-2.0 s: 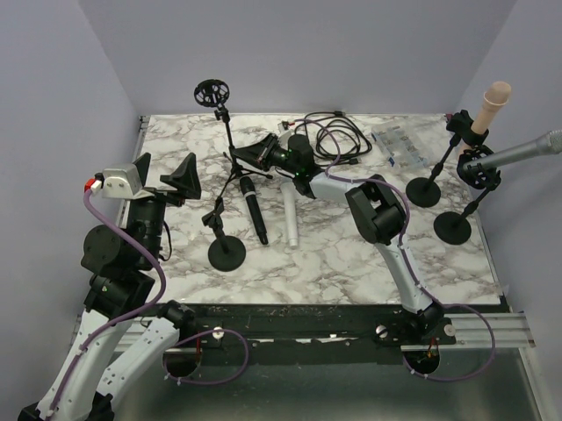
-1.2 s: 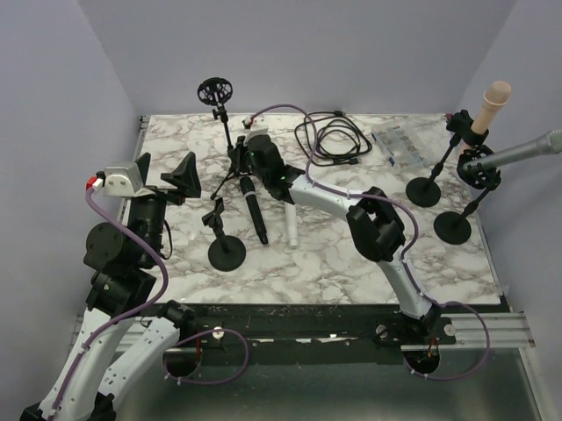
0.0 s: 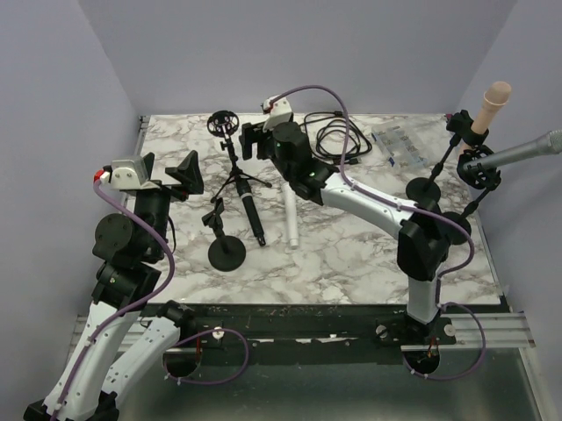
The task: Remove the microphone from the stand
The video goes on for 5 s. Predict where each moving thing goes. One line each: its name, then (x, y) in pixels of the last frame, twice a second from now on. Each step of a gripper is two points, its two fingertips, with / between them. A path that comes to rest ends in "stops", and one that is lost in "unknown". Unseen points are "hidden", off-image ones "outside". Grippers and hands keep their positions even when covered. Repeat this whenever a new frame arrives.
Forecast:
peach microphone: (483, 118) (483, 118) (483, 118) (483, 118) (483, 118) hidden hidden (402, 126) (373, 136) (367, 144) (366, 145)
black round-base stand with clip: (443, 160) (443, 160) (443, 160) (443, 160) (443, 160) (432, 162) (405, 165) (369, 177) (346, 191) (339, 200) (338, 201)
robot's left gripper: (153, 152)/(194, 150) (161, 151)/(200, 150) (166, 151)/(205, 151) (174, 152)/(212, 153) (178, 152)/(216, 153) (181, 152)/(218, 153) (182, 152)/(220, 153) (193, 151)/(230, 155) (257, 158)/(282, 183) (319, 163)/(338, 194) (335, 147)/(358, 172)
robot's right gripper: (239, 138)/(266, 130) (327, 140)/(359, 141) (408, 98)/(443, 114) (464, 97)/(497, 118) (485, 98)/(515, 121) (472, 100)/(492, 110) (449, 101)/(462, 106) (386, 118)/(398, 116) (347, 137)/(353, 130) (344, 146)/(349, 138) (344, 146)/(349, 138)

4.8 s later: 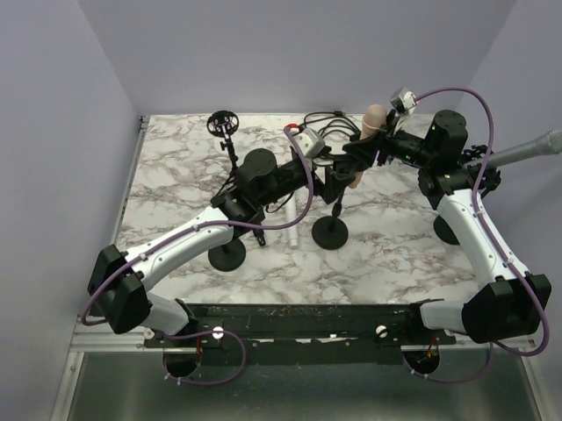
peach microphone: (366, 145) (366, 145) (366, 146) (367, 147) (366, 148) (361, 150) (359, 150) (371, 122) (409, 97) (431, 101) (430, 110)
robot's left gripper: (332, 148)/(355, 175) (334, 149)/(357, 173) (342, 158)/(355, 173) (341, 161)/(353, 176) (341, 162)/(353, 177) (335, 161)/(355, 186) (338, 165)/(352, 182) (339, 169)/(347, 178) (333, 165)/(349, 182) (326, 160)/(349, 182) (336, 134)/(358, 160)
robot's right gripper: (344, 146)/(349, 138) (344, 146)/(349, 138) (344, 146)/(350, 138) (347, 144)/(354, 137) (343, 146)/(350, 138) (337, 152)/(343, 144) (336, 153)/(343, 145) (337, 132)/(345, 123) (401, 67)/(416, 66) (408, 91)/(423, 92) (412, 95)/(427, 96)

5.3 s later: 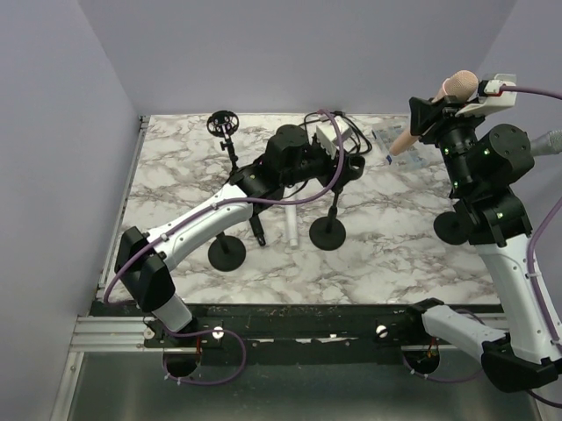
peach microphone: (434, 112) (426, 111) (418, 109) (379, 106) (306, 135) (270, 182) (264, 203) (266, 212) stops
robot's left gripper: (346, 158)/(357, 170) (345, 178)/(355, 188) (338, 160)/(361, 179) (264, 129)/(296, 154) (182, 148)/(225, 159) (174, 146)/(218, 155) (176, 147)/(219, 156) (181, 147)/(224, 157) (183, 147)/(226, 157) (190, 149)/(233, 161) (190, 149)/(233, 161)
robot's right gripper: (414, 97)/(429, 98) (409, 100)/(424, 100) (404, 100)/(419, 101) (368, 87)/(381, 87) (280, 125)/(290, 125) (256, 186)/(266, 185) (257, 195)/(268, 193) (258, 204)/(273, 201) (255, 192)/(277, 187) (308, 138)/(344, 137) (414, 119)/(451, 137)

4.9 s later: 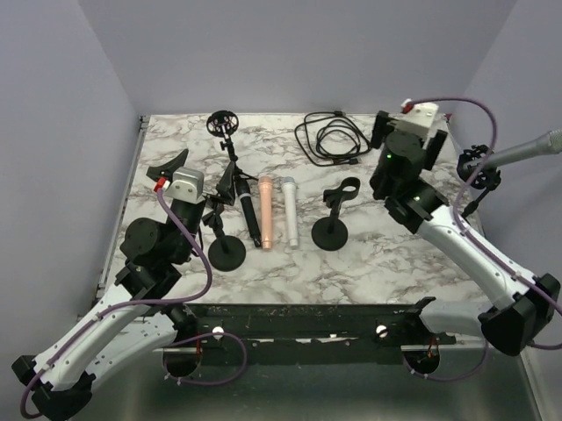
silver microphone: (517, 152) (517, 152) (517, 152) (517, 152) (519, 140) (521, 125) (520, 107) (417, 93) (289, 137) (271, 173) (273, 193)
robot's left gripper: (190, 149)/(232, 161) (194, 150)/(236, 163) (204, 151)/(245, 164) (213, 151)/(253, 165) (222, 155)/(259, 170) (218, 154)/(256, 169) (212, 154)/(251, 168) (204, 153)/(245, 166) stops
robot's right gripper: (393, 124)/(431, 137) (448, 119)/(481, 141) (491, 135)/(516, 164) (494, 140)/(517, 169) (508, 135)/(522, 156) (515, 133)/(524, 145) (526, 85)/(539, 96) (395, 69)/(399, 69) (270, 138)/(278, 141) (260, 172)/(272, 173) (264, 187)/(276, 186)

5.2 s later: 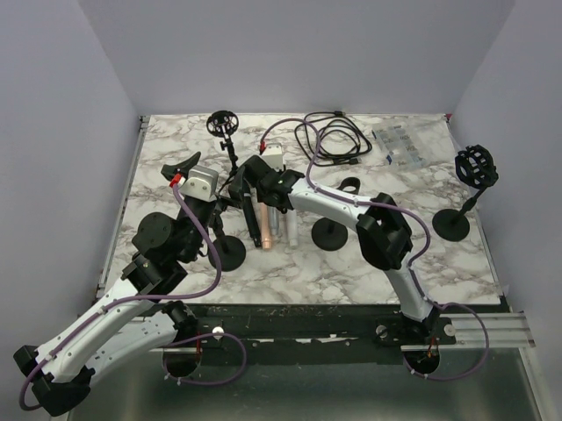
silver microphone: (273, 199) (281, 202) (290, 206) (297, 209) stops
white microphone: (291, 211) (298, 212) (305, 212) (311, 212) stops
robot's right gripper: (267, 193)/(278, 192) (267, 194)/(282, 193) (262, 176)/(283, 173) (339, 128)/(373, 134) (417, 148)/(445, 167) (420, 187)/(443, 206) (423, 159)/(447, 180) (466, 144)/(490, 170) (498, 127)/(510, 139) (516, 146)/(516, 146) (500, 164)/(500, 164)

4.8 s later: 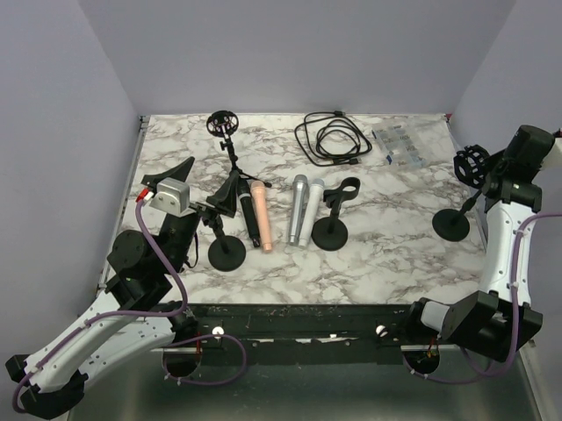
robot's left gripper: (195, 157)/(237, 171) (193, 158)/(234, 171) (195, 158)/(236, 172) (205, 162)/(245, 180) (200, 161)/(241, 179) (200, 161)/(241, 179) (200, 162)/(241, 179) (200, 162)/(241, 180) (201, 162)/(241, 180) (201, 161)/(242, 178) (217, 161)/(257, 178)
robot's right gripper: (501, 160)/(501, 161) (497, 168)/(497, 168) (508, 155)/(517, 169) (498, 161)/(508, 173) (493, 164)/(502, 174) (491, 169)/(499, 177) (487, 172)/(493, 179) (479, 187)/(483, 193) (480, 183)/(492, 197) (470, 146)/(492, 165) (379, 154)/(405, 160)

